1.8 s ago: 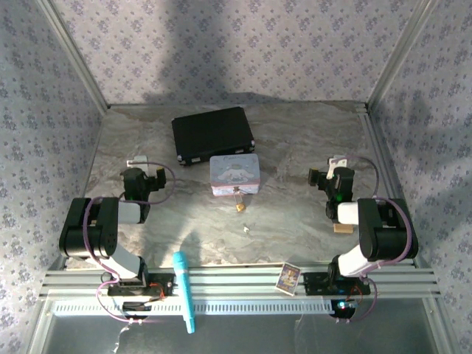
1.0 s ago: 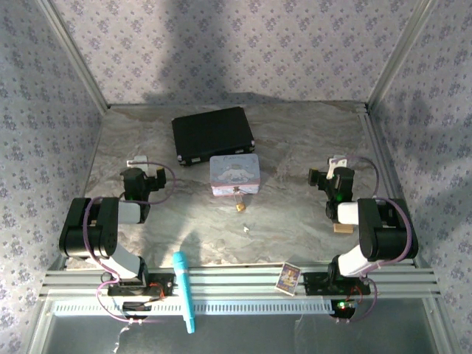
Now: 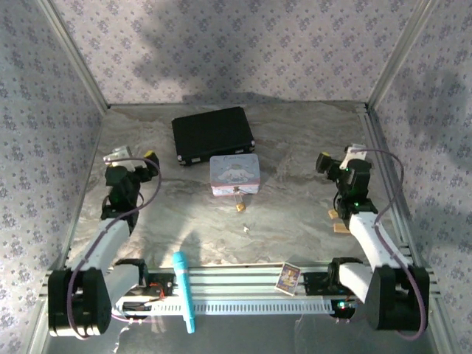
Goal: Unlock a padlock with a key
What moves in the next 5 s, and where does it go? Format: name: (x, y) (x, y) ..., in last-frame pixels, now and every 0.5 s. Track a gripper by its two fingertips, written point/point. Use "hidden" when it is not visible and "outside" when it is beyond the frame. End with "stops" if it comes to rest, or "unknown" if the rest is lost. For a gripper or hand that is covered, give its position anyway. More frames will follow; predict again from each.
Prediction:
robot's left gripper: (122, 158)/(147, 149) (160, 172)/(178, 158) (199, 199)/(219, 189) (207, 205)/(226, 195) (206, 207)/(224, 197) (207, 209)/(224, 198) (225, 210)/(235, 197) (239, 215)/(240, 192) (245, 206)/(244, 189) (243, 202)/(242, 194) (240, 199)/(240, 198)
robot's right gripper: (329, 152)/(355, 159) (305, 168)/(327, 175) (260, 208)/(278, 205) (242, 225)/(252, 222) (243, 227)/(249, 225) (246, 225)/(246, 225) (250, 211)/(251, 211) (244, 203)/(244, 203) (236, 201)/(236, 201) (241, 200)/(241, 200) (244, 199)/(244, 199)

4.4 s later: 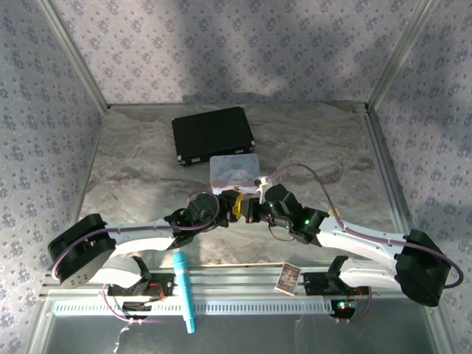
small silver key: hidden hidden hidden hidden (239, 182) (237, 182) (237, 182) (241, 183) (251, 187) (258, 199) (262, 208)
robot's left gripper: (243, 203)/(242, 193) (240, 200)/(240, 199) (232, 190)/(232, 190) (235, 170)/(235, 170) (237, 168)/(237, 169) (236, 168)/(236, 168) (237, 167)/(237, 167) (222, 169)/(233, 167) (215, 179)/(233, 174) (225, 196)/(242, 191) (231, 198)/(244, 193)
robot's right gripper: (240, 200)/(240, 200) (244, 199)/(244, 199) (246, 192)/(264, 193) (253, 177)/(258, 177) (243, 181)/(243, 179) (240, 180)/(239, 179) (239, 180)/(239, 180) (244, 181)/(244, 181) (255, 186)/(256, 186) (263, 201)/(263, 201) (266, 208)/(266, 208)

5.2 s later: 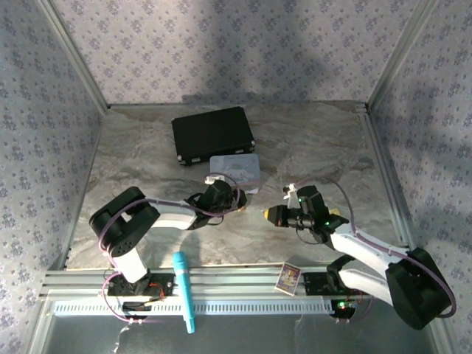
small brass padlock: (240, 204) (242, 205) (243, 204) (243, 203) (243, 202) (244, 201) (244, 200) (244, 199) (244, 197) stops
small silver key: (263, 211) (261, 212) (254, 212) (252, 211) (252, 210) (252, 209) (252, 208) (251, 207) (250, 204) (251, 202) (252, 200)
robot's left gripper: (234, 197)/(245, 193) (240, 197)/(245, 195) (244, 196)/(245, 195) (244, 195)/(245, 195) (244, 194)/(245, 194) (244, 193)/(245, 193) (244, 193)/(245, 192) (245, 191)/(246, 191) (244, 190)/(244, 189) stops
robot's right gripper: (267, 211)/(267, 211) (264, 211)/(264, 211) (259, 213)/(259, 213) (254, 211)/(254, 211) (255, 210)/(255, 210) (254, 209)/(254, 209) (254, 208)/(254, 208) (253, 207)/(253, 207) (252, 204)/(252, 204) stops

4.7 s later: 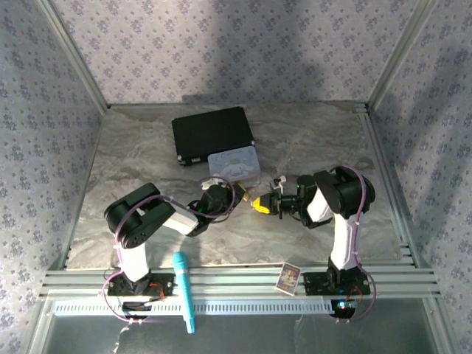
blue and pink tin box: (234, 168) (235, 167) (235, 167) (237, 166) (237, 166) (237, 166) (237, 166) (237, 167) (239, 168) (241, 169) (243, 172)
robot's left gripper: (244, 188)/(245, 187) (245, 186)/(246, 186) (246, 186)/(246, 185) (246, 185)/(246, 185) (248, 185)/(249, 185) (248, 188)/(250, 185) (251, 189)/(252, 187) (251, 190)/(252, 189) (252, 192)/(253, 190) (254, 193)/(255, 191) (253, 196)/(255, 195)
robot's right gripper: (254, 202)/(254, 202) (255, 200)/(255, 200) (257, 198)/(257, 198) (256, 197)/(256, 197) (256, 193)/(256, 194) (255, 191)/(255, 191) (255, 191)/(255, 192) (253, 193)/(255, 196) (258, 196)/(265, 202) (260, 200)/(282, 195) (264, 200)/(278, 191)

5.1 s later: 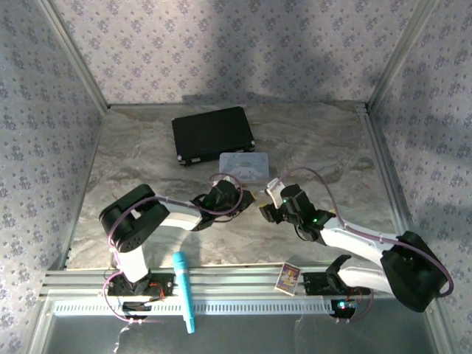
small brass padlock: (251, 199) (250, 200) hidden (249, 200) (251, 199) (251, 200) (250, 205) (246, 208) (242, 210) hidden hidden
small silver key: (257, 204) (254, 206) (252, 206) (253, 205) (255, 203) (255, 205) (253, 210) (250, 213) (244, 215) hidden hidden
robot's left gripper: (253, 197)/(255, 195) (253, 197)/(254, 196) (253, 198)/(254, 196) (253, 197)/(254, 195) (254, 197)/(255, 195) (253, 199)/(255, 197) (251, 202)/(253, 201) (248, 204)/(250, 203) (241, 204)/(246, 202) (234, 205)/(239, 204) (235, 207)/(240, 208)
robot's right gripper: (263, 203)/(275, 194) (255, 208)/(263, 200) (254, 202)/(257, 199) (255, 201)/(257, 199) (259, 201)/(261, 200) (266, 195)/(269, 194) (265, 188)/(281, 184) (265, 175)/(282, 175) (262, 170)/(274, 170) stops

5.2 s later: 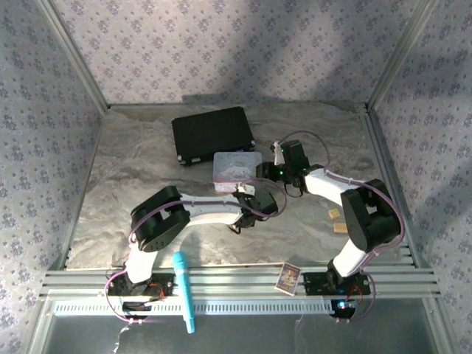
robot's left gripper: (237, 209)/(242, 210) (231, 205)/(253, 208) (213, 195)/(237, 191) (201, 187)/(224, 182) (194, 196)/(216, 188) (191, 199)/(213, 190) (193, 196)/(217, 190) (221, 171)/(239, 183) (229, 173)/(239, 186) (231, 172)/(241, 184) (233, 173)/(241, 183)
robot's right gripper: (260, 169)/(271, 169) (260, 169)/(275, 169) (268, 160)/(293, 159) (247, 199)/(267, 197) (230, 205)/(246, 203) (233, 204)/(244, 203) (245, 205)/(253, 205) (251, 205)/(257, 205) (251, 204)/(257, 204) (250, 200)/(255, 202) (249, 195)/(253, 198)

